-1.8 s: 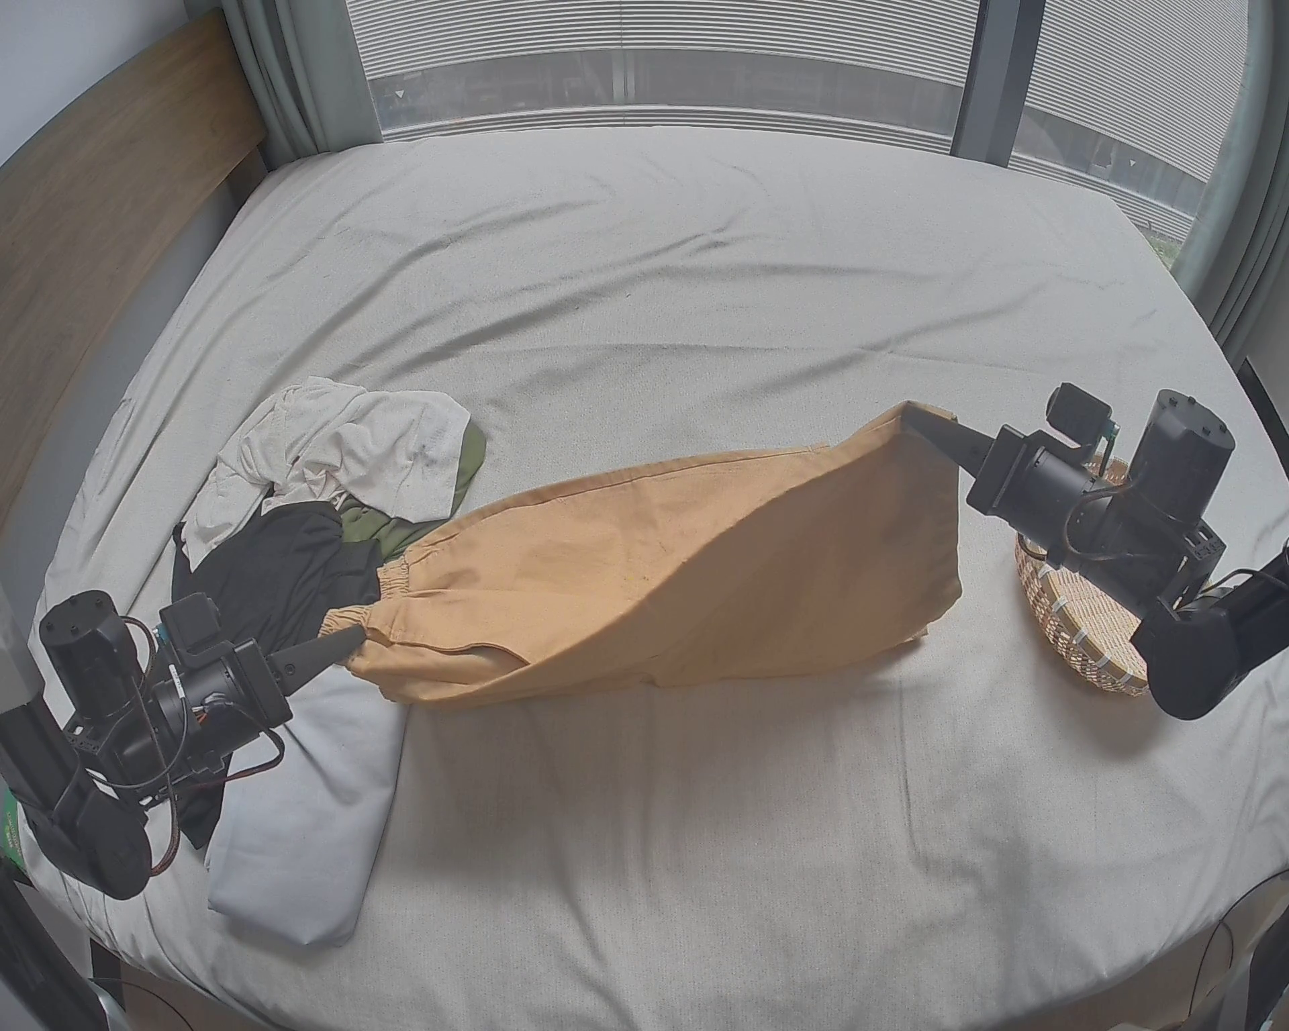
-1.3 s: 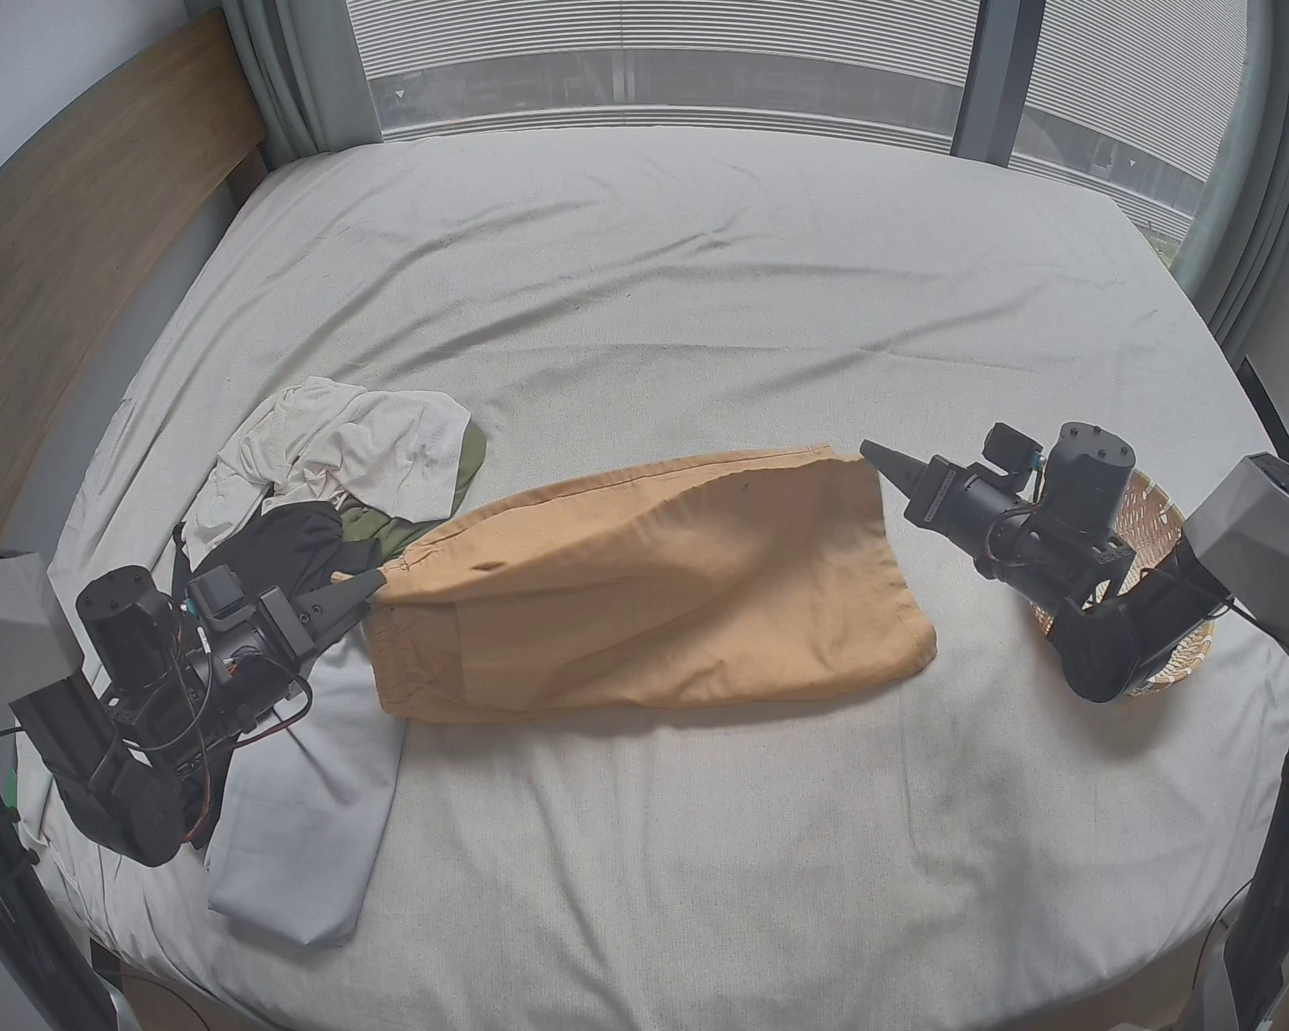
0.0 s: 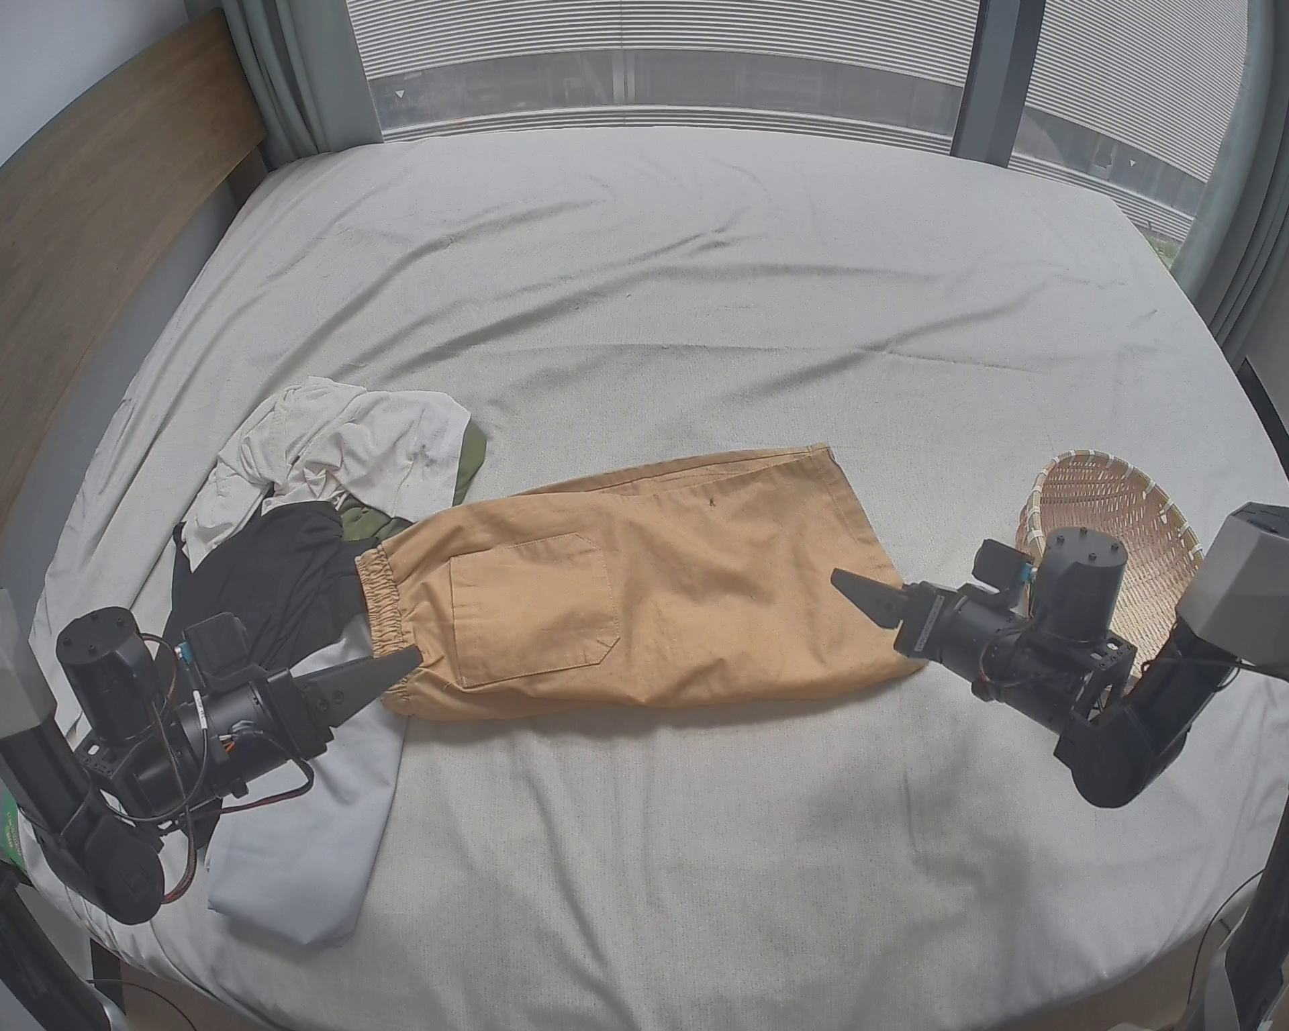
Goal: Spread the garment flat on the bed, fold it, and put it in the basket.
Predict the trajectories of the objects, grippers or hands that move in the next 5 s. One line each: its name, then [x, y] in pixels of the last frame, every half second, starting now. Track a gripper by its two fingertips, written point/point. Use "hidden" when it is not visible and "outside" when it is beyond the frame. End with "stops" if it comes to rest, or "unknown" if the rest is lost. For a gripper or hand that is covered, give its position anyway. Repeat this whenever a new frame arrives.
tan shorts: [647, 588] [647, 588] [647, 588] [647, 588] [647, 588] [669, 600] [707, 620] [723, 630] [733, 636] stops
robot's left gripper: [372, 663]/[416, 660] [382, 684]/[427, 686] [383, 685]/[428, 687] [380, 684]/[425, 684] [377, 680]/[422, 678] [375, 684]/[421, 678] [393, 706]/[441, 697] [419, 720]/[475, 711] [439, 734]/[497, 724] [472, 718]/[530, 709] [511, 685]/[525, 681]
robot's right gripper: [841, 577]/[909, 592] [849, 642]/[915, 661] [837, 657]/[901, 680] [812, 601]/[872, 630] [824, 600]/[840, 608] [848, 613]/[852, 614] [914, 630]/[917, 631] [945, 631]/[948, 632] [931, 633]/[958, 642] [920, 632]/[982, 647] [937, 619]/[996, 635]

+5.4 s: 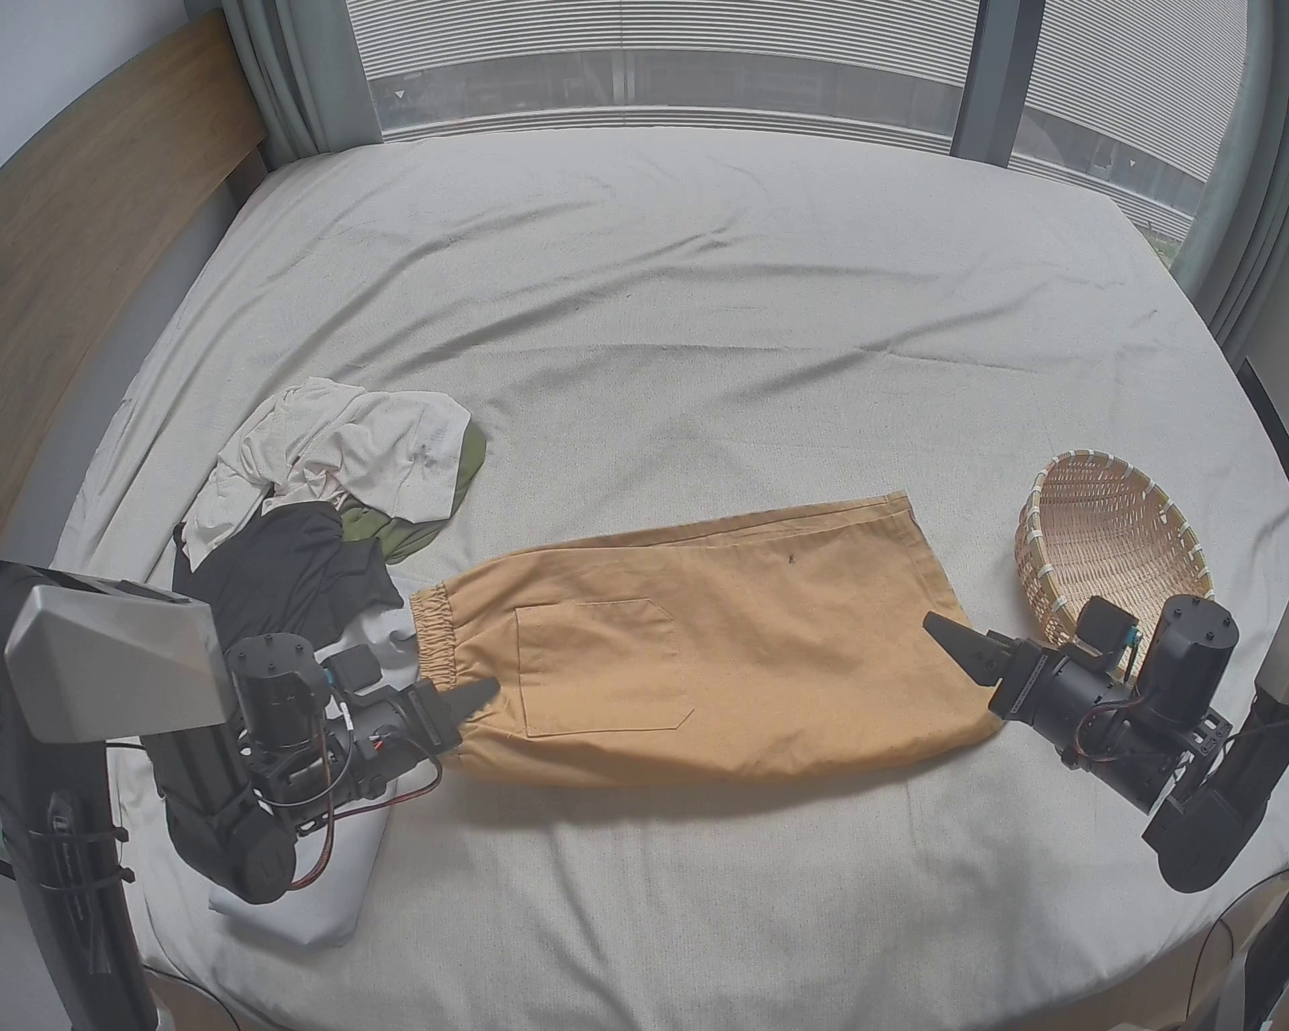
tan shorts: [711, 650] [657, 669] [651, 675] [704, 666] [739, 661] [761, 659] [783, 656] [787, 663] [804, 664] stops
robot's left gripper: [482, 688]/[489, 685] [410, 698]/[417, 695] [425, 683]/[432, 680] [554, 627]/[562, 626] [694, 606]/[703, 606] [788, 576]/[797, 574] [824, 593]/[834, 591] [794, 603]/[875, 592] [811, 610]/[900, 607] [704, 604]/[794, 595] [561, 600]/[629, 602]
robot's right gripper: [931, 611]/[990, 629] [916, 598]/[974, 618] [915, 593]/[973, 614] [915, 587]/[973, 608] [919, 580]/[975, 604] [931, 562]/[985, 588] [936, 554]/[989, 581] [936, 555]/[989, 582] [937, 560]/[990, 586] [931, 590]/[986, 614] [922, 659]/[980, 676]

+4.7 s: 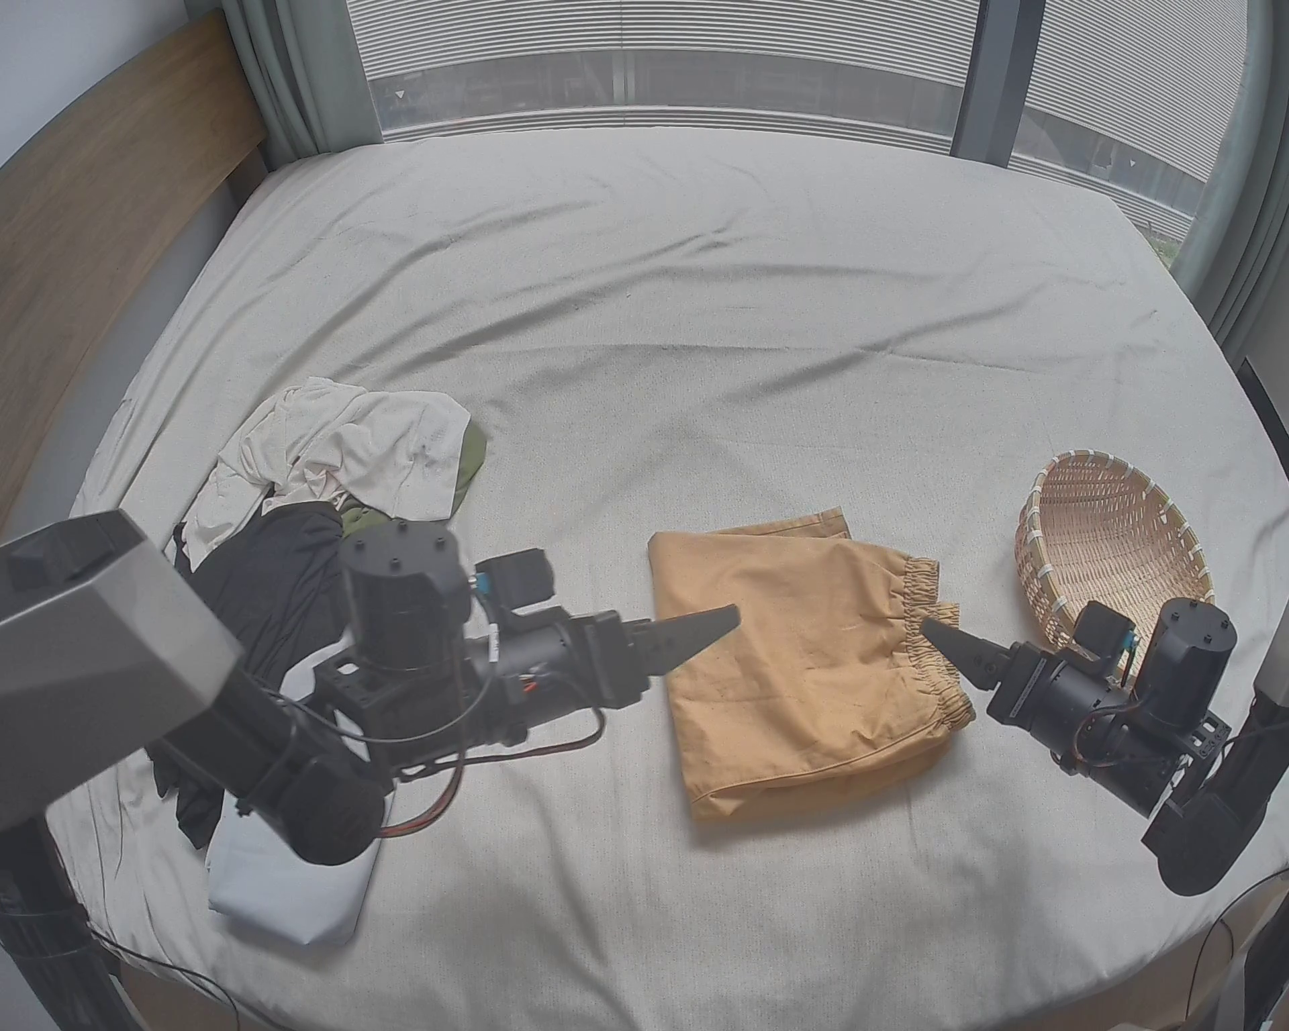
tan shorts: [804, 664] [804, 664] [804, 664] [804, 664] [804, 664] [804, 664] [803, 658] [802, 652] [874, 580] [981, 469] [1073, 444]
robot's left gripper: [636, 623]/[717, 616] [515, 614]/[580, 616] [491, 625]/[552, 628] stops
robot's right gripper: [929, 624]/[985, 644] [915, 676]/[974, 691] [900, 721]/[962, 736] [919, 725]/[983, 737] [902, 745]/[965, 758] [868, 712]/[929, 733] [871, 708]/[877, 710] [862, 642]/[867, 643] [937, 518]/[939, 519] [1062, 409]/[1064, 411] [1132, 396]/[1136, 397]

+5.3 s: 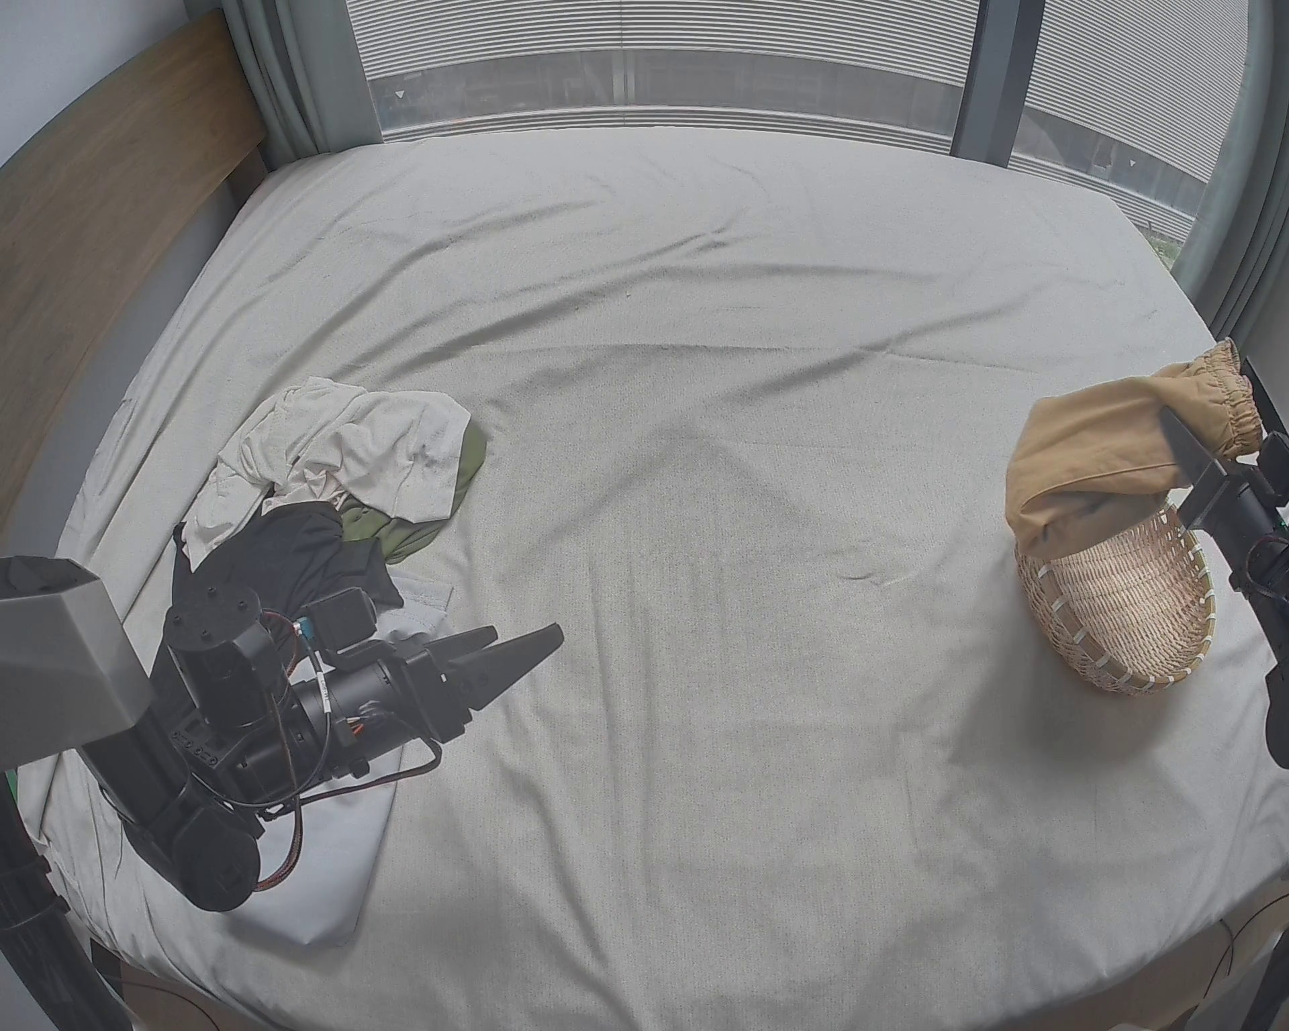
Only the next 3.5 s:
tan shorts: [1124, 449] [1138, 485] [1119, 539] [1118, 564] stops
robot's left gripper: [492, 630]/[556, 634] [492, 629]/[555, 633] [432, 561]/[484, 572] [233, 697]/[246, 754] [145, 868]/[205, 946] [40, 842]/[124, 882] [39, 849]/[125, 895] [60, 862]/[151, 917]
robot's right gripper: [1173, 413]/[1178, 414] [1171, 453]/[1208, 460] [1163, 492]/[1216, 495] [1175, 688]/[1216, 634] [1196, 841]/[1256, 793] [1219, 854]/[1283, 807] [1219, 858]/outside [1216, 860]/[1283, 812]

